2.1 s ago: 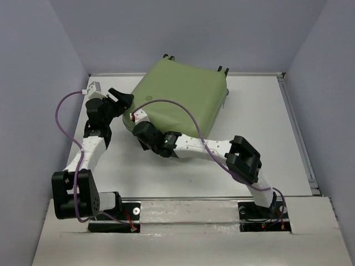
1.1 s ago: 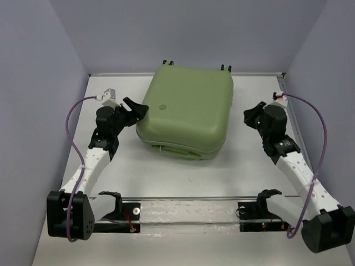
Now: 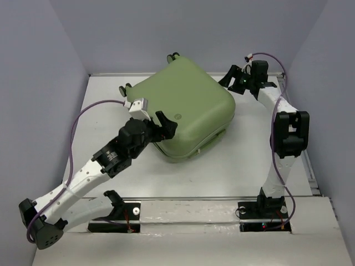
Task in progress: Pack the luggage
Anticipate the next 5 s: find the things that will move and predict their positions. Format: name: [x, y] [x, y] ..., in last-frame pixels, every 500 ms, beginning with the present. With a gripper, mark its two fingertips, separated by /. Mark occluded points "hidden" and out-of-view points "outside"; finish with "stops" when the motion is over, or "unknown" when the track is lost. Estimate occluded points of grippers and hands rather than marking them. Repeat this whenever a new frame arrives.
robot's left gripper: [158, 125]/[175, 123] [114, 90]/[130, 81] [124, 94]/[136, 84] [131, 89]/[136, 80] [129, 79]/[132, 70] [126, 83]/[130, 75] [125, 97]/[129, 89] [104, 95]/[116, 83] [148, 150]/[150, 148] [169, 159]/[171, 159] [171, 161]/[173, 160]
robot's right gripper: [217, 84]/[227, 89] [219, 74]/[232, 76] [210, 118]/[221, 114] [204, 132]/[215, 126] [206, 141]/[214, 136] [201, 159]/[209, 155] [206, 154]/[213, 152] [203, 154]/[208, 150] [202, 155]/[204, 154] [202, 155]/[209, 151] [203, 151]/[204, 150]

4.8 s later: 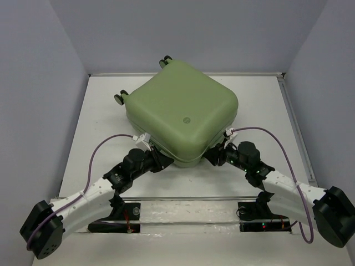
green hard-shell suitcase: [181, 112] [180, 111] [182, 109] [186, 106] [189, 104] [189, 104] [189, 104] [185, 107] [183, 111] [194, 114] [199, 112]
robot's left gripper: [171, 160]/[173, 159] [172, 160]/[174, 159] [184, 153]/[185, 153] [163, 145]/[178, 143] [127, 103]/[141, 95] [131, 93]/[142, 82] [136, 89]/[142, 80] [128, 104]/[133, 95] [131, 130]/[137, 122] [152, 141]/[159, 136] [165, 146]/[174, 144]
robot's right gripper: [203, 153]/[207, 150] [204, 152]/[204, 152] [196, 165]/[196, 165] [184, 156]/[184, 156] [184, 157]/[184, 157] [184, 158]/[184, 158] [185, 158]/[185, 158] [186, 155]/[186, 155] [180, 156]/[181, 156] [177, 161]/[177, 161] [159, 174]/[159, 174]

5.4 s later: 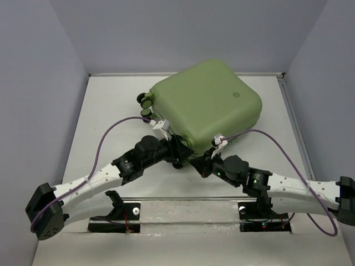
green hard-shell suitcase: [203, 109] [205, 106] [205, 104] [205, 103] [205, 103] [205, 103] [205, 103] [205, 103] [207, 101] [209, 100] [211, 98]
robot's left gripper: [184, 150]/[193, 150] [192, 149]/[201, 150] [191, 148]/[200, 149] [194, 146]/[203, 148] [194, 145]/[203, 147] [194, 146]/[203, 148] [194, 146]/[203, 148] [194, 146]/[203, 148] [195, 146]/[204, 147] [201, 145]/[210, 147] [209, 142]/[219, 145]
robot's right gripper: [190, 160]/[190, 159] [201, 161]/[211, 159] [202, 154]/[207, 153] [192, 154]/[199, 151] [194, 151]/[196, 150] [200, 153]/[208, 151] [203, 152]/[211, 150] [204, 151]/[206, 151] [204, 150]/[205, 150] [205, 151]/[205, 151] [206, 143]/[206, 143]

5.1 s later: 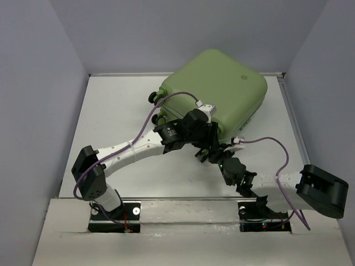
green hard-shell suitcase: [212, 98] [212, 101] [213, 104] [214, 107] [214, 107] [213, 107] [202, 104] [191, 102] [185, 101] [190, 104] [192, 105]
robot's left gripper: [210, 143]/[221, 145] [220, 146]/[229, 150] [205, 144]/[216, 149] [149, 102]/[167, 103] [142, 102]/[159, 103] [154, 95]/[165, 98] [158, 93]/[168, 96] [151, 103]/[161, 106] [148, 126]/[158, 125] [161, 133]/[169, 132] [159, 133]/[167, 132]
robot's right gripper: [206, 144]/[206, 144] [214, 154]/[214, 154] [203, 149]/[203, 149] [209, 164]/[222, 163] [214, 162]/[229, 162] [221, 156]/[234, 157] [247, 138]/[248, 138] [235, 113]/[235, 114] [226, 101]/[235, 102] [225, 143]/[228, 143] [223, 139]/[230, 138]

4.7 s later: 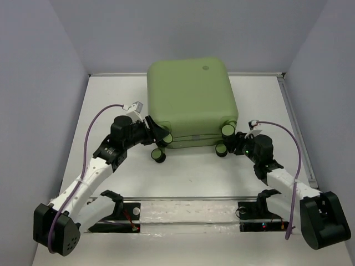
green hard-shell suitcase: [192, 105] [191, 105] [194, 106] [201, 108] [201, 107] [201, 108] [202, 111] [201, 110] stops
robot's left gripper: [160, 133]/[168, 132] [159, 133]/[167, 132] [161, 134]/[168, 132] [175, 138]/[181, 136] [172, 134]/[178, 131] [176, 137]/[181, 134] [176, 141]/[181, 138] [172, 140]/[179, 137] [156, 144]/[161, 143] [166, 153]/[172, 154] [167, 145]/[174, 146]
robot's right gripper: [223, 141]/[229, 141] [223, 139]/[227, 138] [222, 139]/[222, 139] [188, 146]/[188, 146] [163, 149]/[163, 149] [154, 161]/[164, 154] [168, 157]/[184, 150] [168, 145]/[180, 140] [170, 143]/[182, 138] stops

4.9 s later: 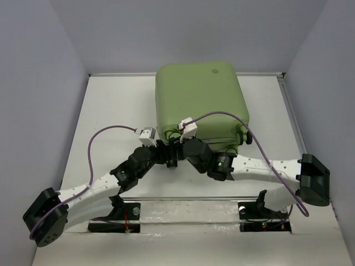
green hard-shell suitcase: [202, 108] [202, 107] [205, 107] [206, 108] [207, 108] [210, 108] [210, 108] [210, 108] [210, 108] [211, 107] [208, 103]
robot's left gripper: [167, 147]/[174, 147] [172, 144]/[172, 144] [167, 145]/[167, 145] [143, 136]/[143, 136] [156, 144]/[159, 145] [165, 154]/[173, 157] [176, 147]/[184, 151] [180, 146]/[185, 149] [185, 148]/[185, 148] [183, 146]/[183, 146] [165, 130]/[167, 130]
robot's right gripper: [168, 143]/[180, 138] [168, 142]/[179, 137] [178, 144]/[190, 139] [188, 150]/[199, 146] [185, 149]/[196, 144] [196, 150]/[208, 146] [201, 149]/[212, 145] [201, 149]/[212, 145] [201, 149]/[213, 145] [203, 150]/[214, 146] [206, 148]/[212, 146]

